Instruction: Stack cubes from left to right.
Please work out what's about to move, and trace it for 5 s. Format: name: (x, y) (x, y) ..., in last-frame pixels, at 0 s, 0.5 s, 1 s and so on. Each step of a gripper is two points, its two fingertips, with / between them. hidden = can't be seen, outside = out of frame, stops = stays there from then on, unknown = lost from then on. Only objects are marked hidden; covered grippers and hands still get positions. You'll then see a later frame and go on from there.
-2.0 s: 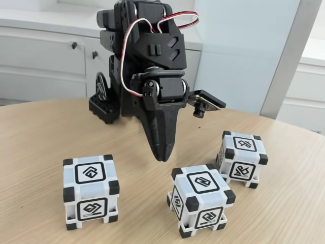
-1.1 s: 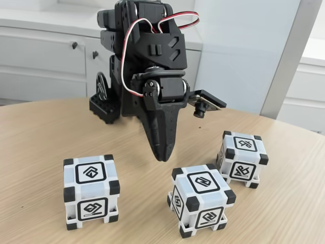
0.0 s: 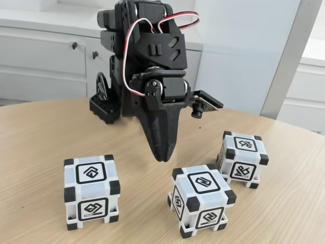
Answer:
white cube with black corners and crossed symbol: (242, 159) (242, 159) (242, 159) (242, 159) (242, 159) (242, 159) (242, 159) (242, 159) (243, 159) (249, 153) (262, 139)
black robot gripper: (159, 161)/(166, 161) (159, 161)/(166, 161) (162, 148)/(170, 147) (176, 94)/(194, 87) (184, 90)/(233, 87) (182, 135)/(259, 147) (207, 130)/(283, 136) (220, 148)/(293, 152) (223, 152)/(292, 153) (228, 146)/(294, 145) (237, 133)/(300, 131)

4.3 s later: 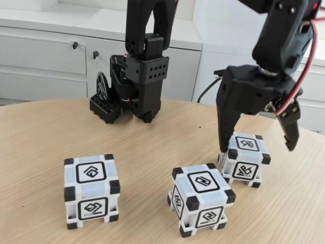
white cube with black corners and crossed symbol: (244, 159) (257, 145) (270, 130) (283, 116) (195, 83) (118, 124) (106, 139) (106, 140) (97, 134) (75, 128) (71, 127)
black robot gripper: (224, 151)/(291, 150) (233, 138)/(298, 137) (243, 124)/(305, 123) (252, 111)/(311, 110) (179, 83)/(220, 76) (119, 121)/(124, 127) (109, 135)/(108, 145) (109, 137)/(108, 148) (100, 131)/(98, 139) (81, 125)/(72, 131) (78, 124)/(69, 131)

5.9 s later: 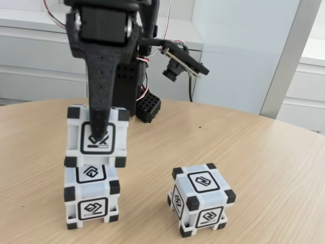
white cube with black corners and crossed symbol: (97, 136) (99, 155) stops
white cube with black corners and paperclip symbol: (201, 199) (201, 199) (201, 199) (201, 199) (201, 199) (201, 199) (201, 199) (201, 199) (200, 199) (199, 194) (197, 189)
black robot gripper: (100, 132)/(98, 141) (101, 132)/(99, 141) (108, 123)/(108, 123) (165, 105)/(219, 90) (181, 116)/(223, 104) (179, 147)/(205, 168) (174, 164)/(199, 210) (186, 164)/(230, 207) (191, 163)/(233, 208) (191, 166)/(223, 207) (191, 168)/(213, 206)

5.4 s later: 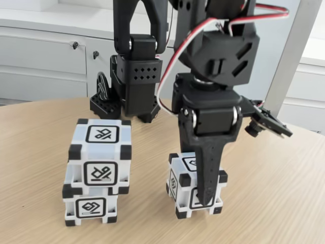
white cube with black corners and paperclip symbol: (196, 185) (190, 132) (183, 79) (144, 78) (143, 42) (126, 24) (97, 49) (81, 65) (84, 71) (99, 86) (115, 87)
black robot gripper: (191, 170)/(205, 205) (183, 121)/(199, 137) (176, 71)/(193, 69) (141, 78)/(144, 76) outside outside outside (89, 69)/(71, 72) (89, 76)/(82, 79) (101, 90)/(99, 95) (113, 91)/(117, 97)

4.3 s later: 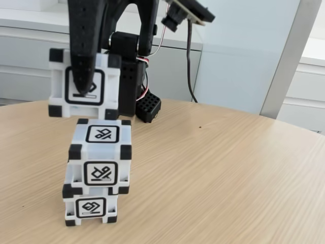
white cube with black corners and paperclip symbol: (85, 84) (120, 88) (108, 87) (95, 85) (93, 106) stops
black robot gripper: (90, 88)/(83, 94) (117, 91)/(122, 98) (107, 91)/(108, 97) (98, 90)/(93, 96) (99, 90)/(94, 95) (147, 76)/(135, 70) outside outside (156, 99)/(166, 94) (154, 138)/(160, 136) (155, 142)/(160, 141)

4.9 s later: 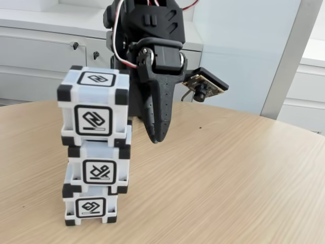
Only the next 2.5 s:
black robot gripper: (155, 142)/(160, 141) (155, 142)/(160, 141) (155, 143)/(160, 142) (153, 151)/(156, 151) (152, 155)/(156, 155) (152, 155)/(156, 155)

